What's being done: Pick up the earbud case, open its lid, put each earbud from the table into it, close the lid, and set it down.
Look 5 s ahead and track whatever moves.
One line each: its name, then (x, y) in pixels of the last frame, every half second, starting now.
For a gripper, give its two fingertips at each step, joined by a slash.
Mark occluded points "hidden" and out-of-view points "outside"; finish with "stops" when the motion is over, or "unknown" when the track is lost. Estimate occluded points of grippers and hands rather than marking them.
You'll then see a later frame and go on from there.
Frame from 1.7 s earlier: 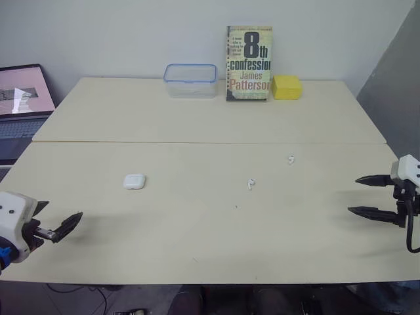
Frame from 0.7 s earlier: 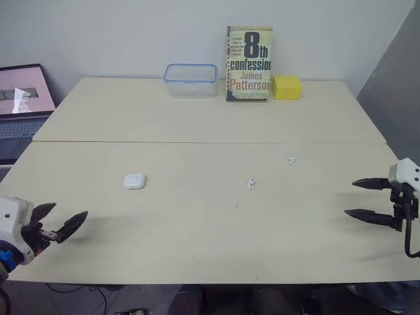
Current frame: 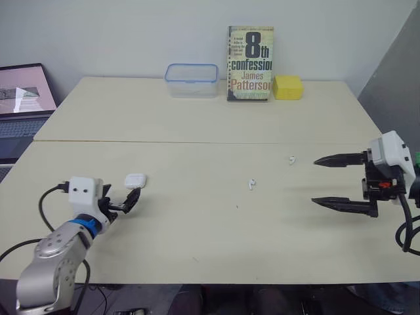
white earbud case: (135, 182) (136, 181) (138, 180) (137, 185) (195, 187) (239, 186) (242, 186) stops
left gripper: (111, 184)/(140, 188) (118, 181)/(147, 184) (125, 179)/(154, 180) (125, 183)/(149, 185) (191, 177)/(205, 194) (240, 171)/(248, 198) (243, 171)/(249, 199) (243, 172)/(250, 200) (243, 173)/(251, 200) (242, 173)/(249, 202) (235, 174)/(242, 206)
right gripper: (314, 163)/(311, 199) (294, 162)/(294, 200) (274, 161)/(276, 200) (274, 164)/(276, 201) (275, 165)/(270, 194) (255, 183)/(246, 198) (243, 189)/(236, 199) (242, 188)/(238, 192) (242, 190)/(238, 193) stops

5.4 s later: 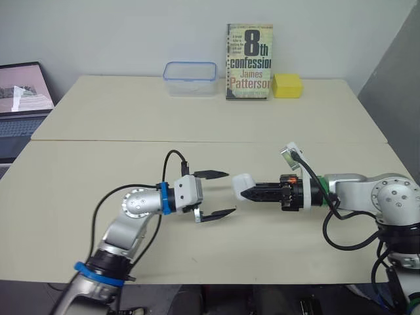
white earbud case: (244, 187) (248, 189) (251, 190) (251, 190) (250, 190) (237, 182) (244, 185) (246, 187) (239, 185) (207, 170) (200, 167)
left gripper: (229, 175)/(236, 209) (235, 173)/(242, 207) (241, 171)/(248, 204) (241, 176)/(248, 201) (240, 183)/(248, 198) (232, 181)/(238, 190) (239, 183)/(245, 193) (241, 187)/(247, 197) (233, 187)/(240, 197) (204, 174)/(210, 181) (197, 171)/(204, 177)
right gripper: (243, 189)/(240, 194) (247, 187)/(245, 196) (252, 184)/(250, 198) (259, 183)/(259, 203) (267, 182)/(270, 210) (270, 154)/(271, 186) (251, 161)/(253, 192) (251, 160)/(252, 190) (259, 157)/(257, 186) (274, 158)/(263, 180) (257, 171)/(239, 180)

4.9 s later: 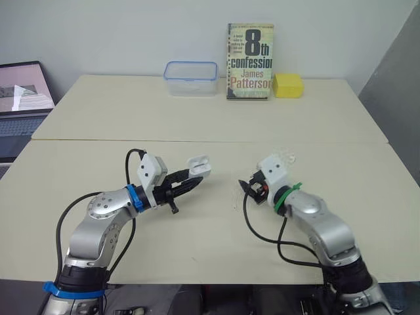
white earbud case: (199, 167) (201, 167) (203, 170) (205, 174) (209, 190) (208, 190) (207, 190) (208, 191) (208, 191) (221, 169) (230, 152)
white earbud: hidden hidden hidden (283, 206) (307, 238) (309, 238) (310, 239) (310, 239) (309, 238) (270, 199) (235, 149)
left gripper: (197, 171)/(203, 177) (198, 170)/(205, 177) (200, 173)/(206, 180) (201, 177)/(208, 184) (205, 192)/(211, 201) (204, 192)/(211, 201) (203, 193)/(210, 201) (204, 194)/(211, 202) (204, 194)/(211, 202) (217, 172)/(225, 180) (228, 155)/(237, 162)
right gripper: (258, 170)/(238, 180) (253, 176)/(241, 182) (266, 189)/(260, 196) (279, 203)/(279, 211) (301, 235)/(305, 243) (298, 230)/(308, 251) (306, 228)/(310, 250) (308, 232)/(306, 245) (305, 232)/(306, 241) (267, 195)/(265, 204) (233, 146)/(229, 153)

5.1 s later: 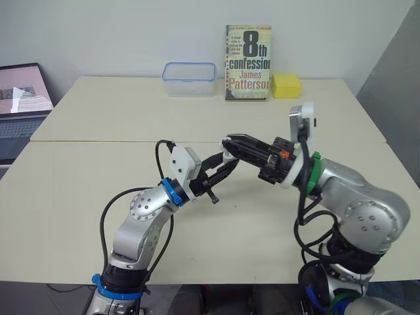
white earbud: (228, 138) (229, 136) (229, 139) (227, 139) (232, 139) (233, 143) hidden (227, 152) (226, 154) stops
right gripper: (227, 135)/(222, 142) (229, 132)/(222, 138) (230, 136)/(222, 141) (228, 135)/(221, 140) (233, 136)/(226, 141) (235, 139)/(227, 144) (233, 140)/(222, 147) (256, 145)/(243, 157) (279, 146)/(262, 157) (296, 147)/(275, 154) (292, 154)/(276, 156)

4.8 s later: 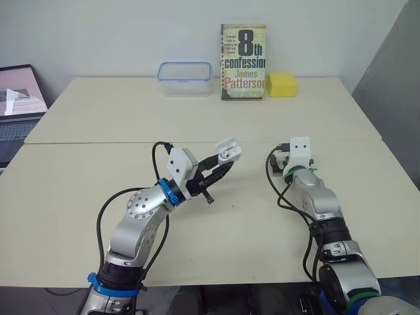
white earbud case: (228, 151) (228, 152) (225, 161) (226, 168) (225, 169) (225, 170) (226, 170) (226, 168) (229, 161) (232, 156) (233, 155)
white earbud: (224, 155) (224, 156) (222, 165) (222, 172) (221, 173) (222, 174) (222, 174) (222, 172) (225, 164) (228, 159) (229, 159)
white earbud: (287, 158) hidden (275, 201) (321, 241) (329, 244) (333, 246) hidden hidden (271, 163) (245, 144) (239, 145)
left gripper: (224, 156)/(234, 161) (224, 156)/(233, 163) (222, 165)/(230, 171) (222, 172)/(230, 179) (221, 173)/(230, 180) (221, 174)/(230, 181) (222, 174)/(230, 182) (222, 173)/(231, 180) (226, 165)/(235, 171) (229, 159)/(239, 166) (230, 159)/(239, 165)
right gripper: (293, 153)/(272, 155) (290, 156)/(282, 157) (272, 197)/(270, 205) (312, 238)/(316, 247) (310, 233)/(320, 252) (319, 232)/(329, 257) (332, 236)/(337, 259) (329, 240)/(331, 252) (280, 175)/(279, 185) (244, 138)/(238, 147) (238, 138)/(233, 147)

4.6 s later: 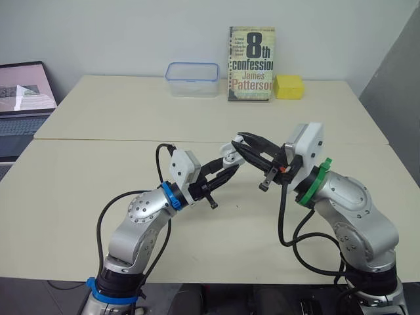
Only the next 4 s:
white earbud case: (233, 155) (233, 155) (234, 155) (239, 161) (245, 169) (251, 176) (249, 180) (245, 182) (235, 191)
white earbud: (229, 158) (229, 159) (229, 159) (234, 165) (240, 172) (246, 178) hidden hidden hidden
white earbud: (238, 139) (239, 146) (240, 153) (245, 161) (251, 168) (257, 176) hidden hidden hidden
left gripper: (230, 158)/(240, 165) (230, 159)/(239, 166) (230, 159)/(239, 167) (234, 165)/(243, 173) (240, 172)/(248, 180) (246, 178)/(254, 188) (245, 179)/(253, 188) (241, 183)/(248, 190) (238, 194)/(242, 200)
right gripper: (238, 133)/(232, 142) (238, 139)/(233, 148) (239, 146)/(234, 155) (241, 150)/(237, 158) (243, 154)/(241, 160) (244, 158)/(244, 162) (251, 174)/(251, 177) (256, 168)/(257, 172) (266, 184)/(266, 187)

